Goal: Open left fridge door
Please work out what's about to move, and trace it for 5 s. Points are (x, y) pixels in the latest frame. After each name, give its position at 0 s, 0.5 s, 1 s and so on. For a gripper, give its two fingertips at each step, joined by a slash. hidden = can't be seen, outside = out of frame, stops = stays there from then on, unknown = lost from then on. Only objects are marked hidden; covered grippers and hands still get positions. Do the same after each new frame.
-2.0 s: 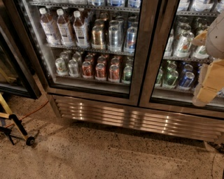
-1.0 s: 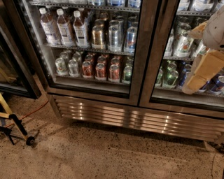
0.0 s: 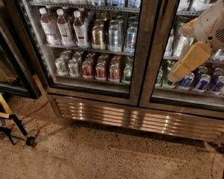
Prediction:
robot gripper: (171, 78)/(180, 30) (160, 67)/(174, 18) (156, 63)/(173, 15) (154, 58)/(174, 12) (150, 51)/(175, 7) (148, 46)/(175, 5) (144, 43)/(173, 3) (139, 39)/(166, 6) (135, 36)/(163, 6) (133, 32)/(161, 4) (130, 29)/(159, 3)

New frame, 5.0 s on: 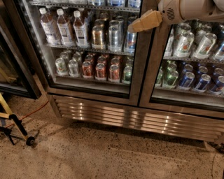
robot gripper: (130, 29)/(159, 3) (129, 30)/(158, 4) (128, 30)/(156, 5) (125, 31)/(154, 6) (124, 32)/(153, 6) (124, 30)/(151, 7) (126, 24)/(144, 9) (132, 18)/(138, 13) (134, 16)/(136, 14) (135, 16)/(137, 14) (137, 15)/(139, 13)

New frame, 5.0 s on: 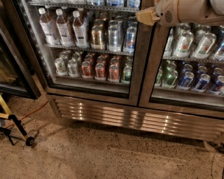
robot gripper: (137, 15)/(139, 13) (139, 14)/(141, 12) (141, 13)/(143, 11) (143, 12)/(144, 10) (144, 11)/(145, 9) stops

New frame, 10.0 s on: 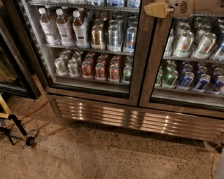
steel-framed glass fridge door: (90, 46) (90, 46) (90, 46) (90, 46) (90, 48) (90, 48) (90, 49) (90, 49) (89, 49) (75, 51) (70, 52)
robot gripper: (146, 10)/(147, 7) (146, 10)/(147, 7) (146, 10)/(147, 8) (145, 11)/(146, 8) (143, 13)/(144, 9) (137, 15)/(138, 12) (135, 16)/(136, 12) (135, 16)/(136, 13) (134, 17)/(135, 14) (133, 19)/(134, 16) (135, 20)/(136, 17)

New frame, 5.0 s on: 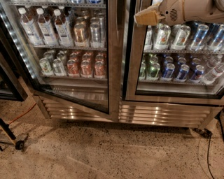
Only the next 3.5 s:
steel-framed glass fridge door: (70, 52) (69, 53) (69, 53) (68, 54) (68, 54) (66, 54) (65, 57) (67, 59)
robot gripper: (135, 20)/(136, 17) (123, 25)/(124, 22) (113, 31)/(113, 28) (111, 33)/(112, 29) (105, 36)/(106, 33) (88, 43)/(88, 40) (83, 44)/(83, 41) (82, 44)/(82, 41)

